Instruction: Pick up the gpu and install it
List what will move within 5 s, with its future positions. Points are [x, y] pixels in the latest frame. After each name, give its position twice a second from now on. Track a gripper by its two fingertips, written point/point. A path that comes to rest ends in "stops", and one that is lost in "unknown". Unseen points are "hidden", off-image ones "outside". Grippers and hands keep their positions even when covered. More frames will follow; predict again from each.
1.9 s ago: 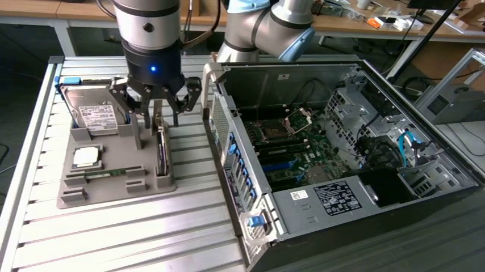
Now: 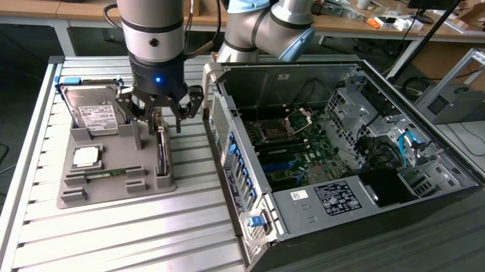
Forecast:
gripper: [177, 128]/[153, 129] [175, 130]/[151, 131] [173, 131]/[149, 132] stops

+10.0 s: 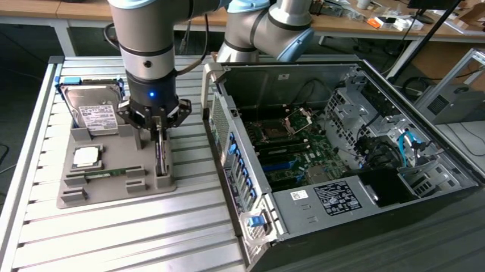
graphics card: [160, 147] [160, 146] [159, 145] [159, 144] [159, 143] [159, 142] [159, 141] [159, 140] [159, 139] stops
gripper: [164, 136]/[155, 136] [164, 135]/[155, 136] [164, 134]/[155, 135] [164, 133]/[155, 133] [164, 132]/[155, 132] [164, 131]/[155, 131] [163, 130]/[155, 130] [163, 128]/[154, 129] [163, 127]/[154, 128] stops

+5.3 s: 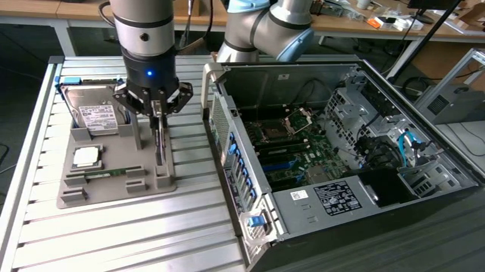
graphics card: [159, 135] [159, 133] [159, 131] [158, 130] [158, 128] [158, 126] [158, 124] stops
gripper: [163, 123]/[154, 123] [163, 121]/[154, 122] [163, 119]/[154, 120] [163, 117]/[153, 118] [162, 115]/[153, 116] [162, 113]/[153, 114] [162, 112]/[153, 112] stops

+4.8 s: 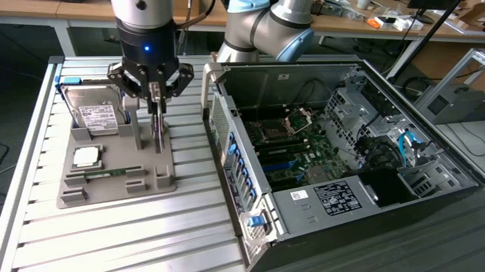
graphics card: [158, 121] [158, 120] [157, 118] [157, 117] [157, 115] [157, 113] [157, 112] [157, 110] [156, 107] [156, 105] [156, 102]
gripper: [162, 109]/[152, 109] [162, 107]/[152, 108] [162, 106]/[152, 106] [162, 104]/[152, 104] [162, 102]/[152, 102] [161, 101]/[151, 101] [161, 100]/[151, 100] [161, 98]/[151, 98] [161, 96]/[151, 96] [161, 93]/[151, 93] [161, 90]/[150, 90]

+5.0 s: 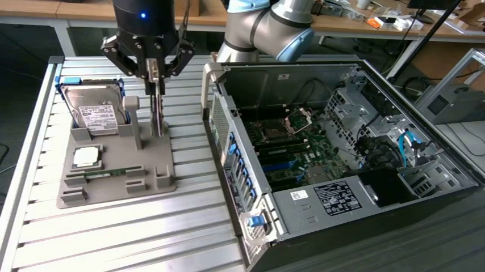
graphics card: [156, 102] [156, 98] [155, 95] [155, 92] [155, 88] [154, 85] [154, 82] [154, 78] [154, 75] [153, 71] [153, 68]
gripper: [161, 90]/[150, 90] [160, 87]/[150, 87] [160, 83]/[150, 83] [160, 80]/[149, 80] [160, 76]/[149, 76] [159, 74]/[149, 73] [159, 71]/[148, 71] [159, 67]/[148, 67] [159, 64]/[148, 64] [159, 60]/[147, 60] [158, 56]/[147, 56]

